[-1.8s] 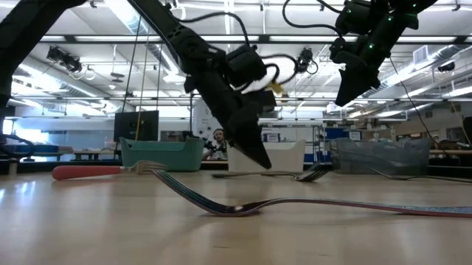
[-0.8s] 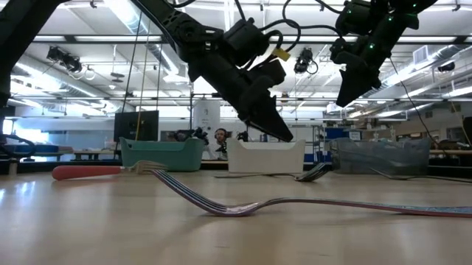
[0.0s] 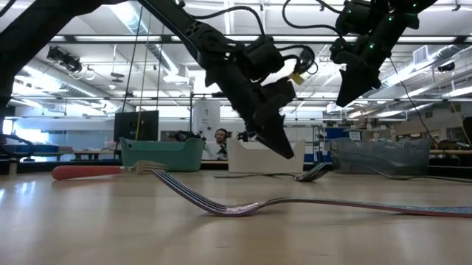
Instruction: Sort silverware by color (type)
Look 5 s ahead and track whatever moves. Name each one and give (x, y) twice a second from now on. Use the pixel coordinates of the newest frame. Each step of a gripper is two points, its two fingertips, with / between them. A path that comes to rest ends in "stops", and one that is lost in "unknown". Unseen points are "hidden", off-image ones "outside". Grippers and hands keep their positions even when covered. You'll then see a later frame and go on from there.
teal-handled fork: (269, 174) (272, 174) (269, 172) (266, 170) (262, 168) (247, 160) (246, 166) (249, 173) stops
robot's left gripper: (291, 157)/(293, 156) (291, 176)/(293, 176) (289, 182)/(289, 183) (286, 173)/(286, 173) (283, 168)/(283, 168) (270, 147)/(270, 147) (252, 149)/(252, 149) (272, 153)/(272, 153) (284, 141)/(286, 142) (250, 112)/(252, 112) (228, 56)/(229, 55)
robot's right gripper: (337, 104)/(340, 106) (336, 103)/(339, 105) (336, 103)/(339, 105) (336, 103)/(339, 105) (336, 103)/(339, 105) (337, 104)/(340, 106) (338, 104)/(341, 106) (338, 104)/(341, 106) (338, 104)/(341, 106) (316, 95)/(319, 100) (293, 111)/(297, 120)

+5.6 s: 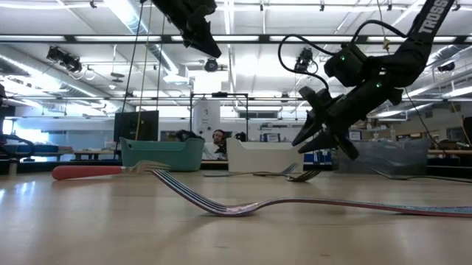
teal-handled fork: (249, 173) (244, 173) (240, 173) (237, 172) (234, 155) (235, 124) (239, 103) (239, 104) (237, 100) (236, 93) (236, 90)
robot's left gripper: (219, 55)/(220, 54) (217, 57)/(219, 55) (216, 59)/(217, 57) (215, 59)/(217, 58) (211, 63)/(212, 62) (209, 75)/(210, 73) (230, 88)/(231, 84) (238, 98)/(238, 93) (238, 100)/(239, 96) stops
robot's right gripper: (293, 144)/(299, 151) (289, 159)/(295, 166) (282, 164)/(287, 170) (285, 168)/(285, 169) (277, 152)/(277, 152) (277, 106)/(277, 106) (280, 92)/(280, 92) (279, 91)/(279, 91) (278, 86)/(278, 87) (276, 79)/(276, 79) (276, 77)/(276, 79)

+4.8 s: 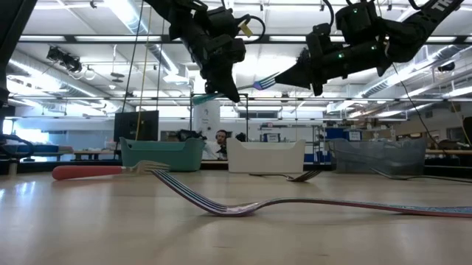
teal-handled fork: (236, 89) (235, 91) (204, 108) (170, 122) (159, 132) hidden hidden hidden hidden hidden hidden
red-handled fork: (108, 170) (108, 170) (108, 170) (108, 170) (108, 170) (108, 170) (108, 170) (104, 170) (99, 170) (106, 170) (163, 145)
robot's left gripper: (239, 99)/(239, 99) (237, 102)/(237, 102) (203, 118)/(203, 118) (163, 126)/(163, 126) (160, 143)/(161, 143) (161, 143)/(164, 142) (163, 129)/(166, 128) (137, 146)/(140, 146) (120, 168)/(124, 170) (125, 180)/(127, 181) (176, 151)/(176, 151)
robot's right gripper: (276, 78)/(276, 79) (275, 78)/(277, 82) (281, 93)/(284, 96) (282, 97)/(285, 99) (282, 96)/(285, 98) (282, 96)/(285, 98) (282, 95)/(284, 98) (281, 95)/(284, 97) (277, 86)/(279, 89) stops

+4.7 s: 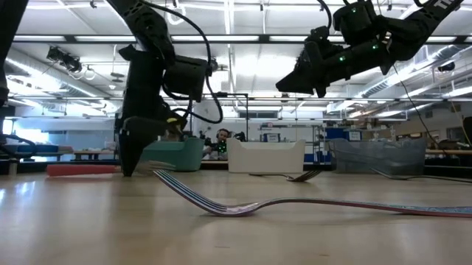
red-handled fork: (109, 169) (199, 128) (239, 104) (264, 91) (265, 91) (260, 86) (262, 95) (269, 120) hidden hidden hidden
robot's left gripper: (131, 177)/(131, 177) (214, 127)/(214, 127) (271, 86)/(271, 86) (276, 82)/(276, 82) (276, 87)/(276, 86) (262, 85)/(263, 84) (246, 84)/(249, 84) (231, 69)/(233, 68) (228, 73)/(229, 72) (211, 85)/(212, 83) (216, 79)/(216, 76)
robot's right gripper: (277, 84)/(279, 87) (276, 78)/(276, 82) (277, 80)/(276, 82) (272, 65)/(272, 68) (272, 67)/(272, 67) (273, 67)/(273, 67) (277, 70)/(278, 70) (274, 104)/(275, 104) (272, 110)/(276, 112) (279, 84)/(284, 86) (329, 107)/(333, 110)

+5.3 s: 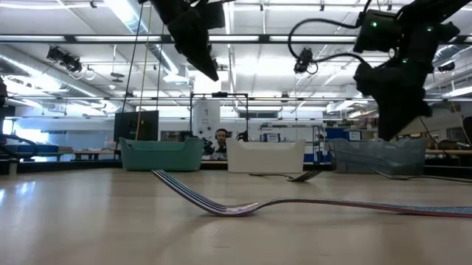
robot's left gripper: (217, 79)/(216, 77) (217, 80)/(216, 78) (219, 79)/(218, 77) (221, 78)/(221, 75) (221, 77)/(221, 75) (221, 77)/(221, 75) (221, 77)/(221, 75) (221, 77)/(221, 75) (221, 77)/(221, 75) (221, 77)/(222, 74) (223, 88)/(224, 85)
robot's right gripper: (379, 137)/(385, 140) (416, 158)/(421, 160) outside outside outside outside outside outside outside outside (379, 115)/(379, 115)

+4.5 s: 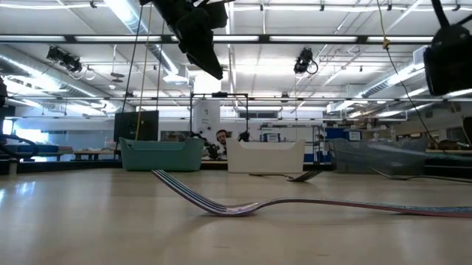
teal-handled fork: hidden hidden (305, 42) (302, 37) (298, 31) (291, 35) (287, 39) (257, 60) (208, 93) (175, 108) (159, 124)
robot's left gripper: (221, 77)/(222, 74) (223, 88)/(224, 85) (252, 87)/(252, 84) (286, 35)/(287, 29) (290, 22)/(290, 15) (291, 19)/(291, 13) (289, 21)/(289, 21) (280, 44)/(280, 44) (218, 79)/(219, 78) (184, 100)/(184, 100) (173, 117)/(173, 117)
robot's right gripper: outside (379, 115)/(379, 115) (315, 73)/(315, 73) (306, 32)/(306, 32) (298, 34)/(298, 34) (289, 45)/(289, 45) (289, 45)/(289, 45) (286, 53)/(287, 55) stops

